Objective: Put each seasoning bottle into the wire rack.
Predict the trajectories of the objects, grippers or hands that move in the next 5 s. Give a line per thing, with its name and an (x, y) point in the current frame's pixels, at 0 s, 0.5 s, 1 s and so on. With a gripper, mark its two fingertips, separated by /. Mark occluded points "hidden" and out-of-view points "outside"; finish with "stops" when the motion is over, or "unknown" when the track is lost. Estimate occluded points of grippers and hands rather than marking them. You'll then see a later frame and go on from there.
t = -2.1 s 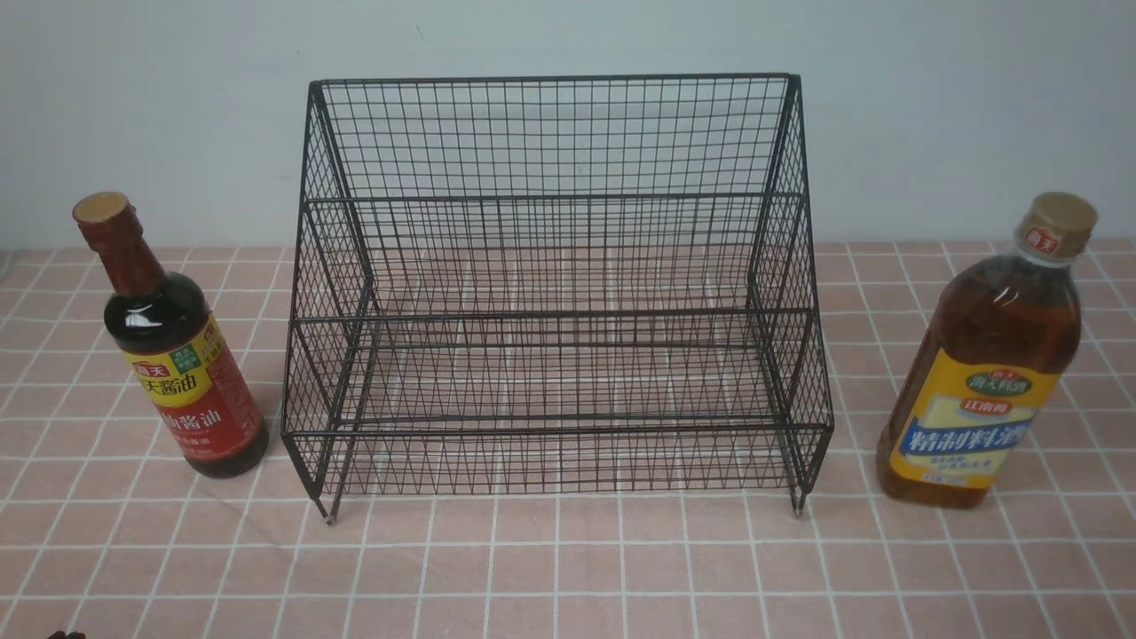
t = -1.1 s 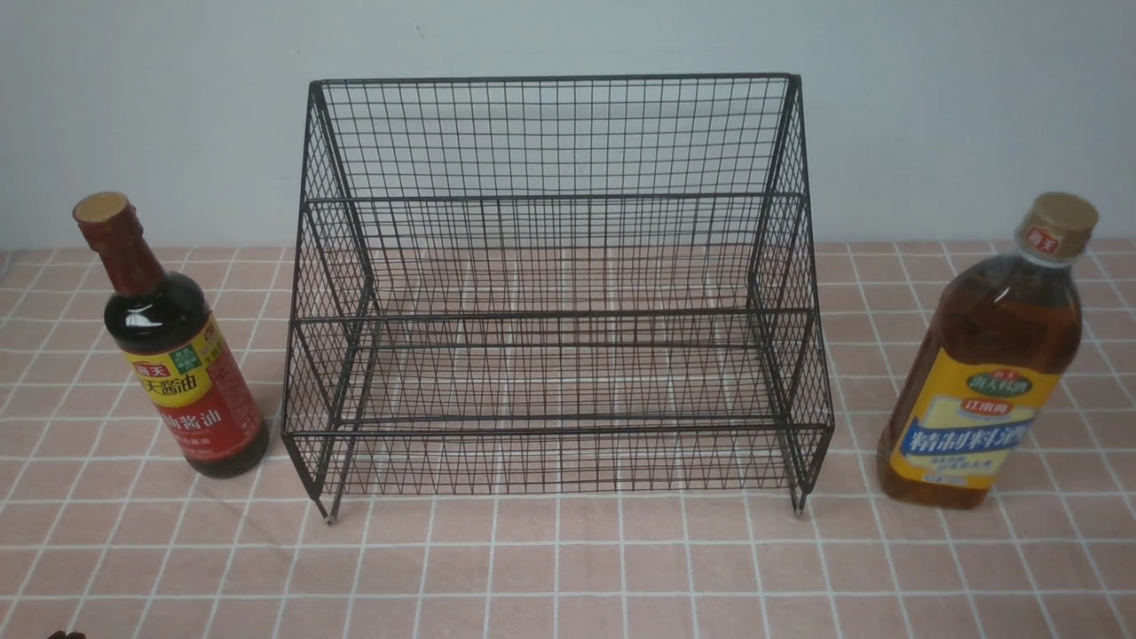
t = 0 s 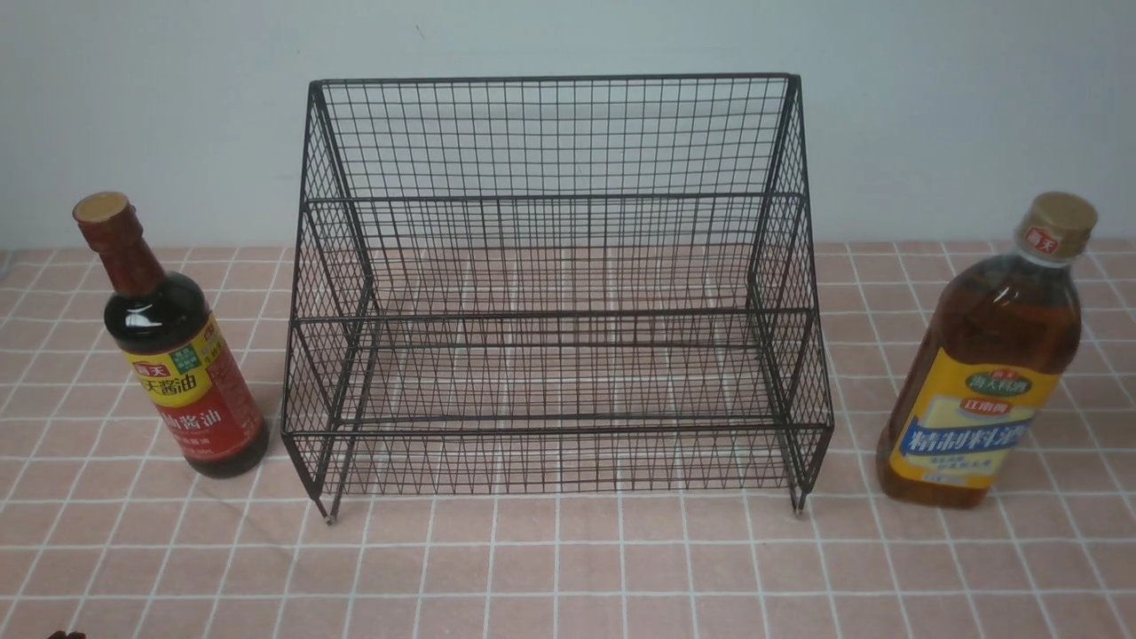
amber cooking wine bottle: (987, 364) (987, 364) (984, 360) (984, 357) (989, 360) (989, 360) (992, 359) (997, 348) (1019, 193) (933, 92) (767, 67)
right gripper: outside outside (983, 152)/(1068, 134) (1009, 134)/(1057, 119) (1043, 124)/(1063, 110) (1030, 127)/(1065, 115) (1014, 166)/(1073, 158) (999, 202)/(1079, 199) outside outside outside

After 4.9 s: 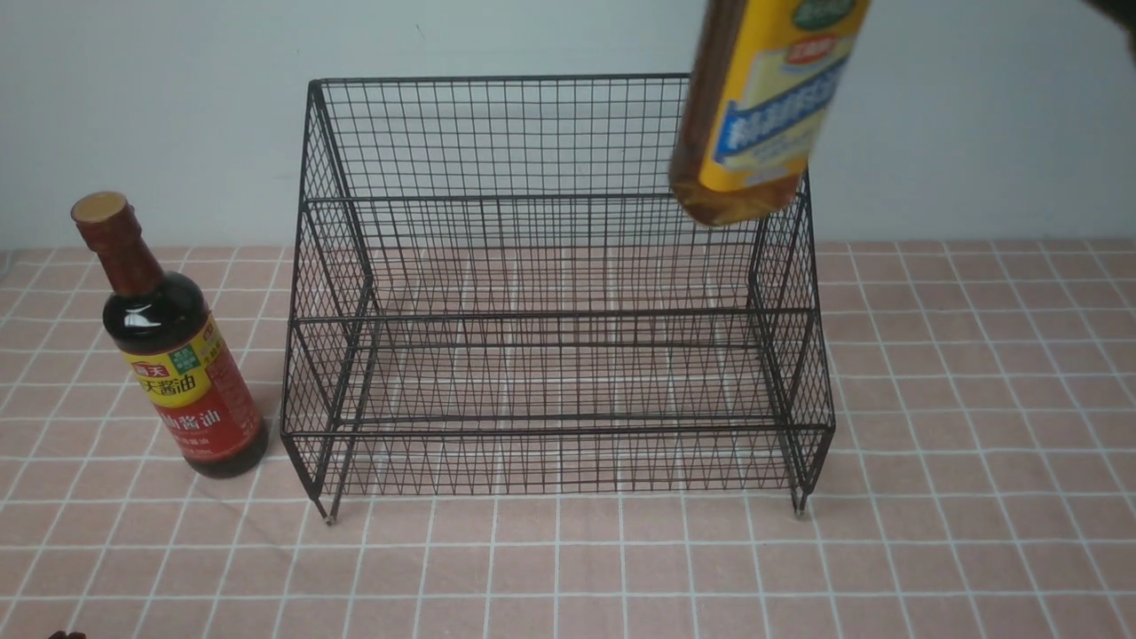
amber cooking wine bottle: (779, 64) (739, 72) (749, 43) (728, 41) (751, 82) (738, 128) (721, 156) (706, 175) stops

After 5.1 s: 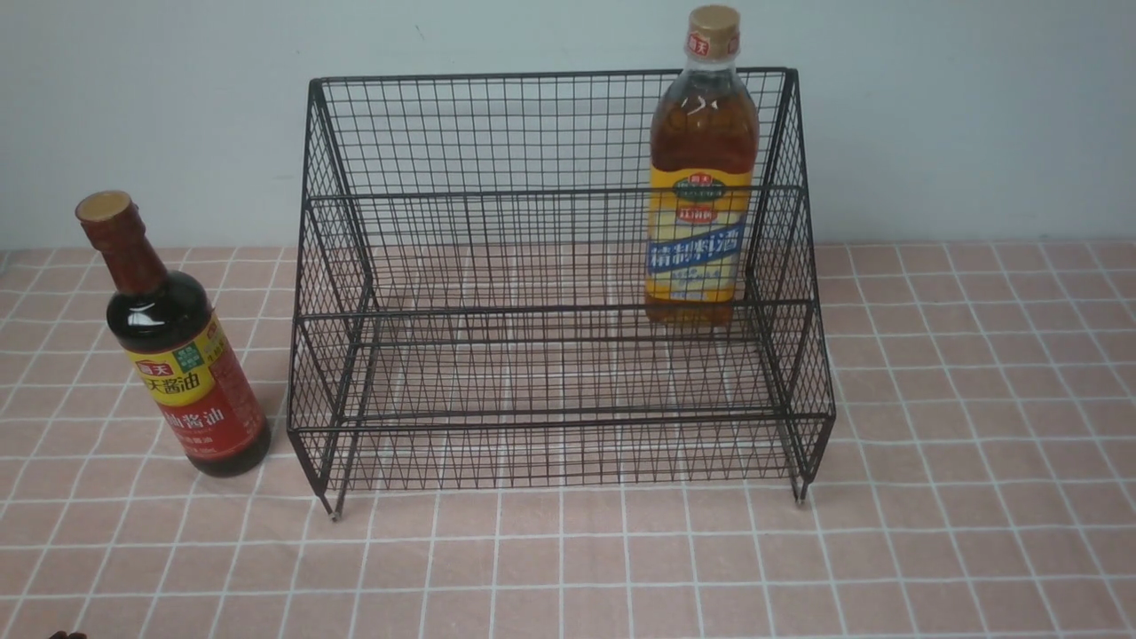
dark soy sauce bottle: (179, 350) (179, 350) (179, 350) (179, 350) (179, 350) (179, 350) (179, 350) (179, 350) (179, 350) (178, 350) (151, 301)
left gripper: (57, 634)/(78, 634) (57, 634)/(78, 634) (57, 634)/(78, 634) (57, 634)/(78, 634) (57, 634)/(78, 634) outside outside outside (75, 227)/(138, 211) (106, 240)/(178, 222) (121, 241)/(179, 224)

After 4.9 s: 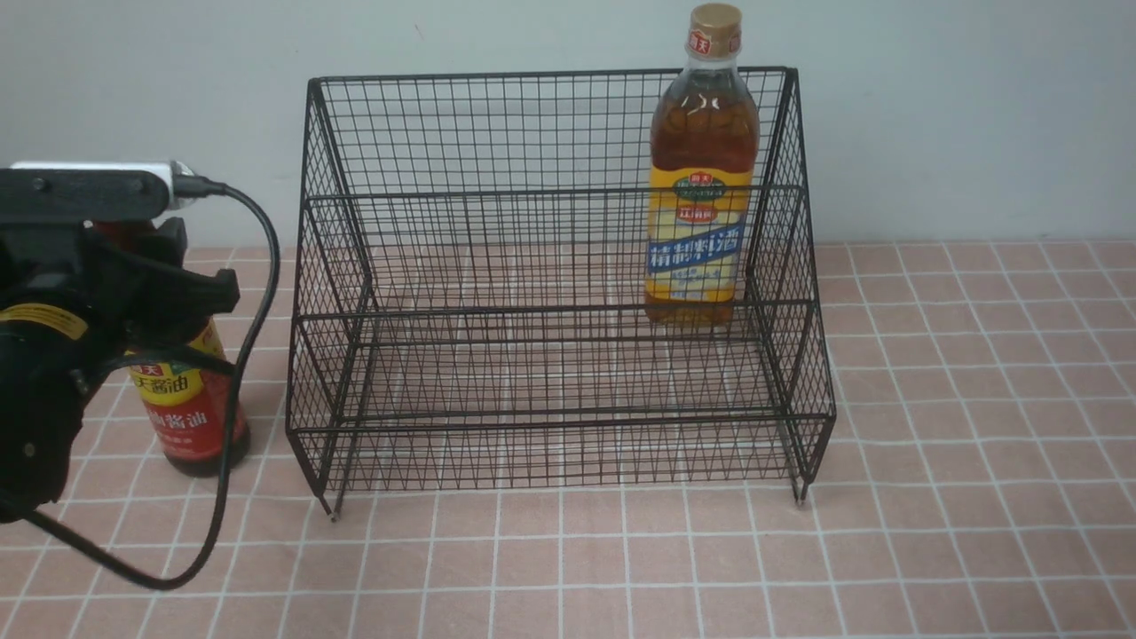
dark soy sauce bottle: (172, 350) (66, 105) (225, 125) (363, 146) (387, 162) (396, 175) (419, 260) (424, 272) stops
left gripper: (121, 241)/(179, 224) outside outside (328, 17)/(393, 7) (351, 36)/(413, 25) (362, 43)/(424, 32) (387, 145)/(447, 133) (376, 125)/(459, 132) (284, 71)/(373, 75) outside outside

